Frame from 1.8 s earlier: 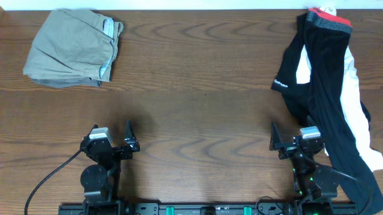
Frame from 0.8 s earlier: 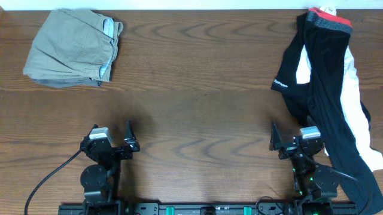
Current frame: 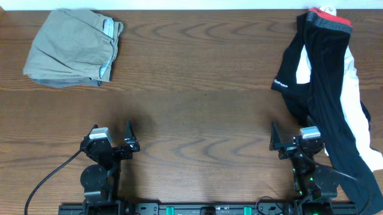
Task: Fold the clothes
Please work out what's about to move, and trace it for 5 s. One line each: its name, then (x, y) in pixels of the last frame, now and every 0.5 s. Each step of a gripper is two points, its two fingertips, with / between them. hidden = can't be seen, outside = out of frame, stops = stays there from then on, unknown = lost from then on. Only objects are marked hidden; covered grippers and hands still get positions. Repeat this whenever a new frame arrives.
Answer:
robot's left gripper: (98, 126)/(129, 122) (98, 126)/(129, 122) (98, 126)/(129, 122) (98, 126)/(129, 122) (98, 126)/(129, 122) (98, 126)/(129, 121) (100, 124)/(131, 121) (91, 104)/(124, 99) (88, 83)/(122, 77) (122, 68)/(149, 65) (135, 70)/(158, 62)
robot's right gripper: (274, 123)/(306, 117) (274, 123)/(306, 117) (274, 123)/(306, 117) (274, 123)/(306, 117) (274, 123)/(306, 117) (275, 122)/(308, 117) (281, 116)/(317, 111) (287, 94)/(326, 87) (276, 58)/(312, 49) (264, 55)/(294, 48) (265, 53)/(296, 47)

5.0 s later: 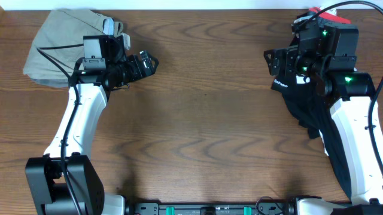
black leggings with red waistband: (335, 99) (335, 99) (335, 99) (335, 99) (335, 99) (335, 99) (335, 99) (335, 99) (320, 97) (260, 115) (244, 117)
robot's left gripper: (135, 70)/(158, 62) (140, 37)/(167, 35) (153, 36)/(184, 41) (154, 44)/(183, 50) (155, 50)/(184, 56) (155, 50)/(184, 56) (155, 52)/(184, 57) (154, 51)/(183, 56) (117, 46)/(147, 45) (102, 51)/(132, 48) (83, 61)/(113, 54)
robot's right gripper: (265, 53)/(296, 47) (277, 47)/(311, 42) (299, 27)/(332, 24) (329, 15)/(357, 20) (307, 48)/(320, 51) (313, 54)/(326, 56) (314, 59)/(320, 61) (317, 59)/(317, 59) (286, 31)/(286, 31) (192, 62)/(192, 62) (166, 91)/(184, 78)

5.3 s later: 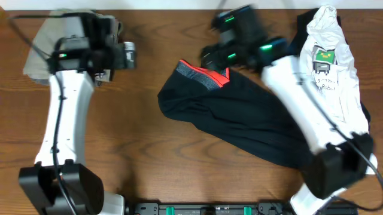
black leggings with red waistband: (242, 115) (242, 113) (242, 113) (242, 113) (242, 113) (237, 110) (228, 107) (223, 109) (221, 109) stops
robot's left gripper: (105, 53)/(135, 54) (157, 56)/(181, 64) (171, 61)/(192, 73) (174, 62)/(192, 73) (178, 67)/(188, 73) (172, 73)/(172, 73) (123, 74)/(124, 74) (123, 102)/(124, 101) (101, 107)/(127, 101) (124, 67)/(153, 67) (138, 42)/(165, 45)
robot's right gripper: (201, 58)/(224, 49) (252, 46)/(279, 47) (253, 47)/(279, 48) (253, 48)/(279, 48) (253, 49)/(278, 49) (252, 49)/(278, 49) (252, 47)/(278, 47) (252, 48)/(278, 48) (252, 48)/(278, 49) (255, 52)/(281, 53) (284, 52)/(314, 58)

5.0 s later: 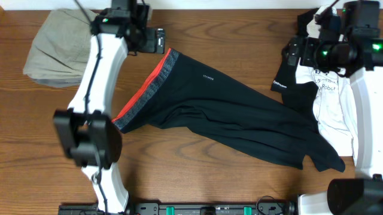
black leggings with red waistband: (219, 109) (219, 109) (219, 109) (218, 106) (209, 99) (191, 93) (190, 94) (190, 94) (190, 94) (190, 91) (190, 88)
robot's left gripper: (136, 42)/(164, 44) (153, 52)/(176, 60) (160, 56)/(181, 65) (170, 59)/(177, 63) (154, 41)/(159, 42) (125, 45)/(130, 45) (125, 53)/(131, 52) stops
robot's right gripper: (283, 52)/(313, 57) (283, 58)/(314, 63) (284, 58)/(314, 63) (284, 58)/(314, 63) (278, 54)/(309, 57) (260, 79)/(287, 77) (278, 86)/(303, 93) (280, 100)/(300, 109) (289, 104)/(299, 108) (291, 100)/(291, 100) (303, 36)/(303, 36)

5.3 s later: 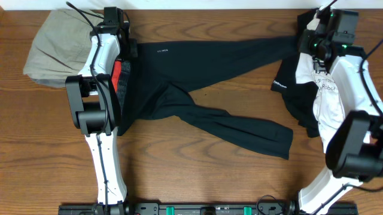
robot's right gripper: (304, 39)/(304, 39) (293, 53)/(303, 56) (310, 61)/(323, 67) (308, 59)/(315, 63) (304, 62)/(308, 65) (316, 63)/(316, 63) (317, 69)/(333, 80) (318, 56)/(326, 59) (308, 60)/(315, 63) (313, 51)/(313, 51) (305, 31)/(327, 39)

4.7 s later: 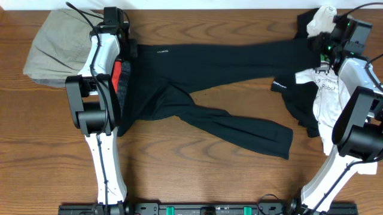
white printed T-shirt: (336, 90) (336, 90) (336, 90) (338, 89) (348, 85) (361, 78) stops
black shirt with white logo: (311, 84) (311, 84) (311, 84) (314, 83) (328, 83) (343, 84) stops
robot's left gripper: (125, 56)/(130, 56) (125, 56)/(130, 55) (125, 56)/(130, 56) (125, 56)/(131, 56) (125, 56)/(131, 56) (125, 56)/(131, 56) (111, 56)/(137, 54) (84, 66)/(119, 59) (91, 105)/(122, 95) (105, 122)/(130, 113) (114, 126)/(132, 120)
robot's right gripper: (318, 35)/(318, 35) (306, 46)/(328, 56) (303, 81)/(303, 81) (298, 88)/(298, 88) (342, 91)/(342, 91) (347, 89)/(351, 92) (363, 52)/outside (328, 65)/(357, 79) (286, 96)/(311, 104) (270, 113)/(290, 119) (269, 129)/(289, 135)

